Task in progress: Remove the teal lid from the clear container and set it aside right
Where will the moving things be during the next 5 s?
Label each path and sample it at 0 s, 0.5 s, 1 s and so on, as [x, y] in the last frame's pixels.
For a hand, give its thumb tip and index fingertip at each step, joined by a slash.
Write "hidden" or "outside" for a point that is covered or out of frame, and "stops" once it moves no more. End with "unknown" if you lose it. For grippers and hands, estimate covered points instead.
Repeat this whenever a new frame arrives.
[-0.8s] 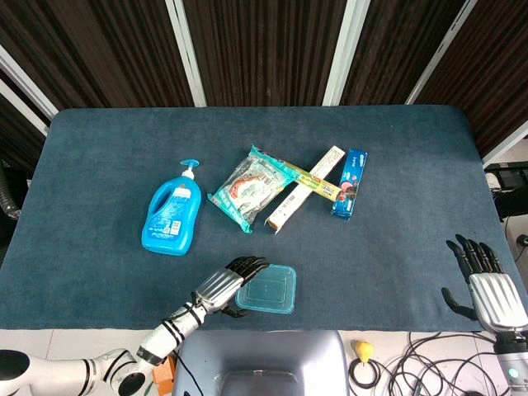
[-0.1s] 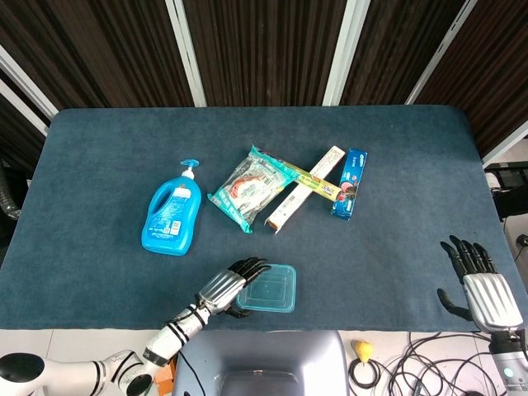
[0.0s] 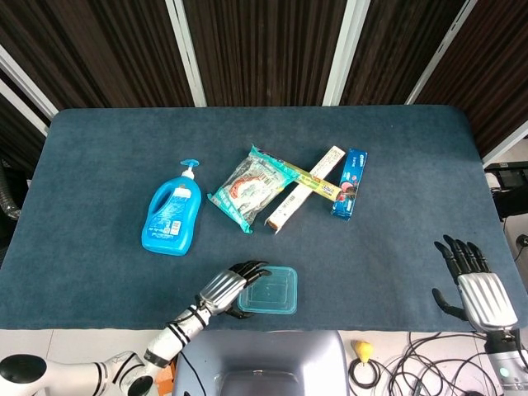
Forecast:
right robot hand: [434, 290]/[435, 242] [346, 291]/[328, 262] [312, 314]/[289, 275] [295, 320]/[270, 277] [291, 318]/[267, 275] [289, 317]/[266, 273] [289, 315]/[267, 270] [290, 312]/[268, 264] [291, 310]/[264, 262] [291, 311]/[261, 264] [290, 314]/[261, 270]

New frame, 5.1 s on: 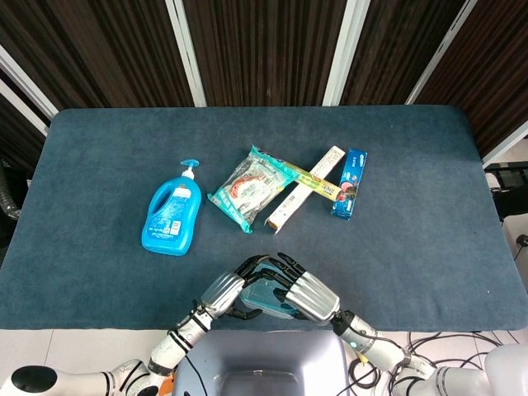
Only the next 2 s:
teal plastic lid: [272, 287] [277, 285] [293, 266] [331, 257] [353, 252]
left robot hand: [262, 311]/[273, 271] [247, 291]/[254, 243] [213, 264]/[214, 218] [201, 270]/[204, 224] [194, 273]/[198, 228]
right robot hand: [290, 314]/[262, 270] [290, 309]/[260, 266] [302, 279]/[280, 243] [330, 267]/[313, 236] [346, 260]/[332, 232]

